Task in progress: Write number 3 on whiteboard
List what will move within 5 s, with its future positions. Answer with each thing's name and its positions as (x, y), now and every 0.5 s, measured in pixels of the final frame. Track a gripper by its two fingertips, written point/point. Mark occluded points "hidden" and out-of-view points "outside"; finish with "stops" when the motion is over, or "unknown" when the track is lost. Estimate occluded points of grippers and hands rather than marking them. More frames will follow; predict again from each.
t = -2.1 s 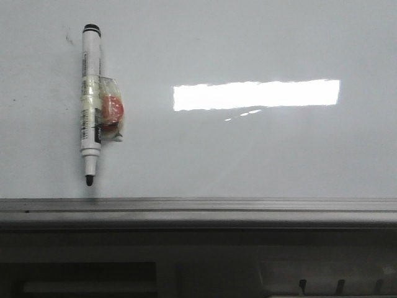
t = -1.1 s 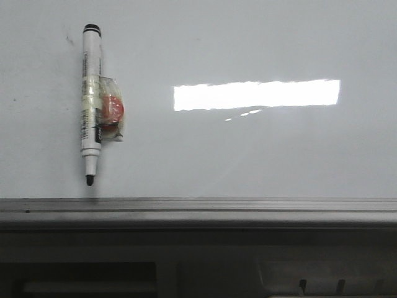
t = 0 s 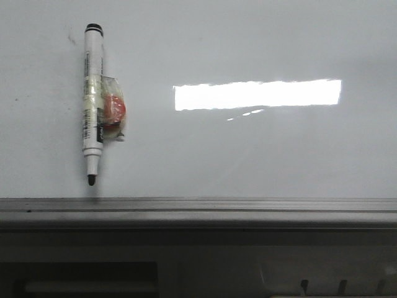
white marker with taped red magnet: (94, 104) (94, 104) (94, 104) (121, 5) (95, 9) (86, 14) (115, 13) (171, 9) (194, 8) (217, 7) (208, 12)
black gripper: outside (79, 87)/(43, 104) (104, 133)/(82, 142) outside outside outside outside outside outside outside outside

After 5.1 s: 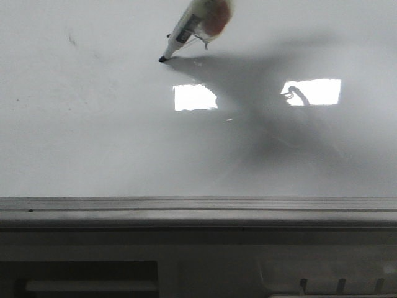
white marker with taped red magnet: (205, 14) (197, 36) (189, 59) hidden hidden hidden hidden hidden (97, 25) (110, 26) (126, 41)
black gripper: outside outside (182, 25)/(202, 26) outside outside outside outside outside (113, 61)/(91, 66) (125, 56)/(101, 62) (138, 40)/(102, 51)

